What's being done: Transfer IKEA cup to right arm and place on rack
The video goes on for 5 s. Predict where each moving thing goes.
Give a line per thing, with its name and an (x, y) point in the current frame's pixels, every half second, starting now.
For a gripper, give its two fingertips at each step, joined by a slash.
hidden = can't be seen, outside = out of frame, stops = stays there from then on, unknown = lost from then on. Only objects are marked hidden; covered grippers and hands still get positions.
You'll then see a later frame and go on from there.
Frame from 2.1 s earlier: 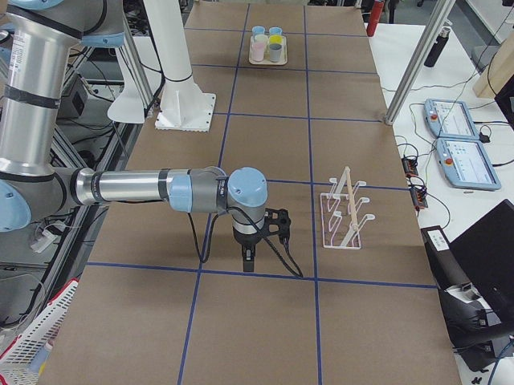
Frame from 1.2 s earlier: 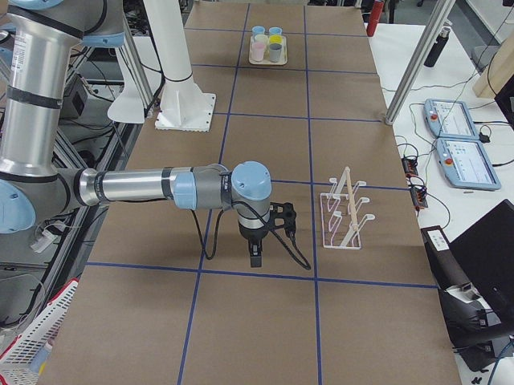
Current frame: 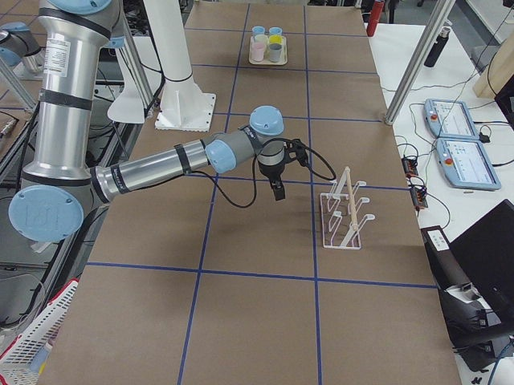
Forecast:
light blue cup: (275, 34) (275, 34) (275, 34) (275, 34) (275, 34) (275, 34) (275, 34) (276, 33) (277, 32) (286, 25) (298, 15)
robot's left gripper: outside (283, 5)/(280, 12) (279, 13)/(276, 20) (277, 20)/(275, 27) (276, 24)/(275, 28) (277, 26)/(276, 29) (276, 28)/(275, 30) (277, 30)/(277, 31) (277, 29)/(277, 29) (285, 18)/(285, 18) (300, 7)/(300, 7)
robot's right gripper: (270, 176)/(278, 197) (266, 160)/(272, 180) (265, 159)/(271, 179) (265, 159)/(271, 179) (265, 159)/(271, 179) (265, 159)/(271, 179) (265, 159)/(271, 179) (265, 159)/(271, 179) (266, 157)/(272, 177) (273, 150)/(280, 169) (288, 125)/(299, 142)

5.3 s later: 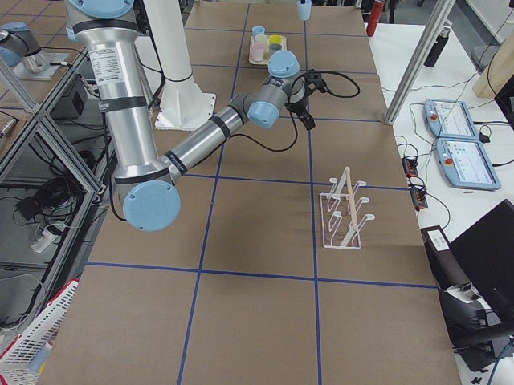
light blue cup: (304, 10) (306, 8) (309, 6) (307, 6) (301, 8) (297, 10) (295, 12) stops
robot's left gripper: (303, 4)/(303, 4) outside outside (303, 4)/(304, 4) (297, 3)/(297, 3) (292, 5)/(293, 5) (290, 7)/(291, 7) stops
robot's right gripper: (296, 111)/(309, 127) (311, 86)/(327, 98) (307, 65)/(324, 73) (301, 50)/(318, 56) (294, 43)/(311, 46) (287, 32)/(303, 36) (283, 26)/(299, 30) (283, 24)/(299, 27) stops

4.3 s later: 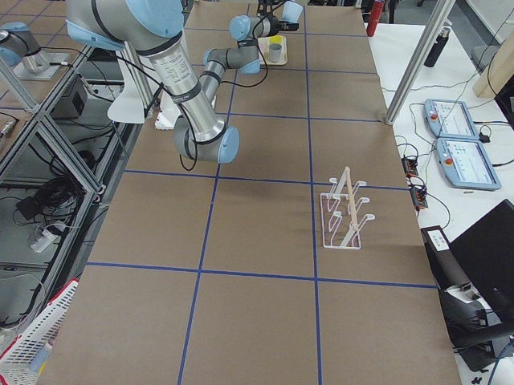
light blue cup: (292, 12) (292, 12) (292, 12) (292, 13) (293, 15) (294, 18) (297, 25) (311, 50) (326, 76) (332, 102) (334, 129)
robot's left gripper: (288, 10)/(288, 10) (288, 10)/(288, 10) (288, 10)/(288, 10) (288, 10)/(288, 10) (286, 9)/(291, 9) (289, 3)/(298, 1) outside (304, 4)/(311, 1) (307, 7)/(309, 8) (311, 1)/(309, 7) outside/(304, 5)
robot's right gripper: (282, 24)/(298, 26) (281, 24)/(296, 26) (281, 24)/(296, 25) (283, 25)/(296, 25) (284, 26)/(295, 27) (284, 29)/(295, 29) (289, 37)/(300, 37) (304, 58)/(316, 57) (317, 87)/(331, 82) (328, 116)/(343, 107) (333, 146)/(348, 133)

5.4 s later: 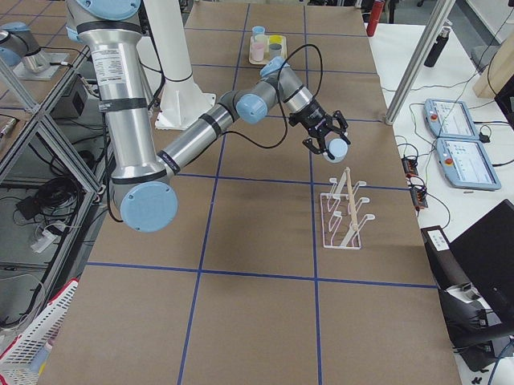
light blue cup: (336, 150) (335, 163) (335, 177) (335, 187) (334, 189) (333, 191) (335, 191) (337, 192) (339, 193) (338, 195) (337, 197)
robot's right gripper: (335, 162)/(348, 149) (339, 179)/(351, 167) (339, 190)/(351, 179) (337, 190)/(348, 180) (336, 192)/(347, 182) (337, 193)/(347, 183) (340, 192)/(351, 182) (341, 194)/(351, 184) (341, 195)/(352, 185) (340, 196)/(350, 186) (340, 198)/(350, 189)

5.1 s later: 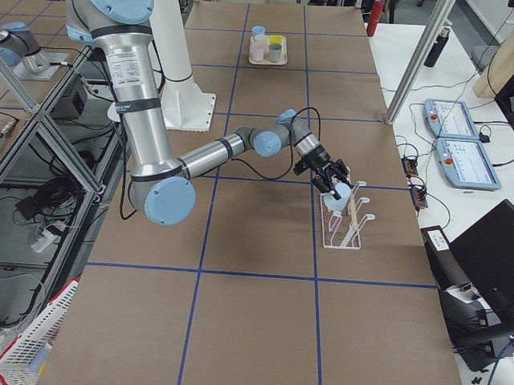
robot's left gripper: outside/(298, 3) outside/(299, 3) outside/(299, 4) outside/(299, 2) outside/(296, 4) (298, 6)/(293, 13) (289, 20)/(285, 27) (283, 29)/(279, 37) (281, 33)/(277, 39) (277, 38)/(277, 39) (279, 34)/(279, 34)
robot's right gripper: (340, 199)/(350, 190) (339, 199)/(350, 189) (337, 197)/(351, 183) (339, 179)/(354, 164) (327, 169)/(347, 154) (311, 146)/(333, 142) (307, 119)/(323, 126) (302, 107)/(316, 117) stops

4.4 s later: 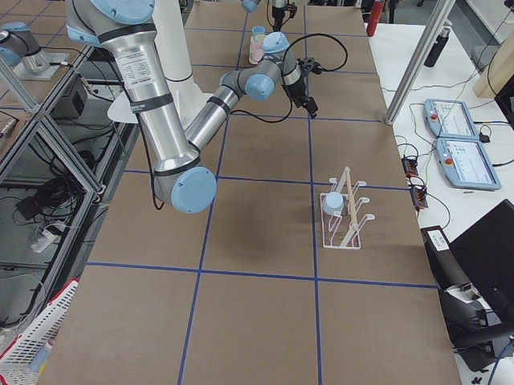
yellow cup: hidden hidden (294, 27) (298, 24) (307, 17) (311, 13) (307, 15) (303, 17) (299, 20) stops
robot's left gripper: (278, 38)/(277, 39) (278, 36)/(278, 36) (289, 23)/(289, 24) (299, 19)/(299, 19) (304, 14)/(304, 14) (310, 8)/(310, 8) (304, 9)/(304, 8) (299, 10)/(299, 10) (295, 16)/(295, 15) stops
robot's right gripper: (300, 107)/(314, 117) (299, 106)/(314, 116) (298, 106)/(312, 116) (298, 96)/(312, 105) (305, 72)/(320, 80) (306, 61)/(321, 67) (300, 51)/(315, 55) (295, 44)/(309, 48) (293, 37)/(307, 42) (291, 36)/(306, 40) (290, 34)/(304, 37)

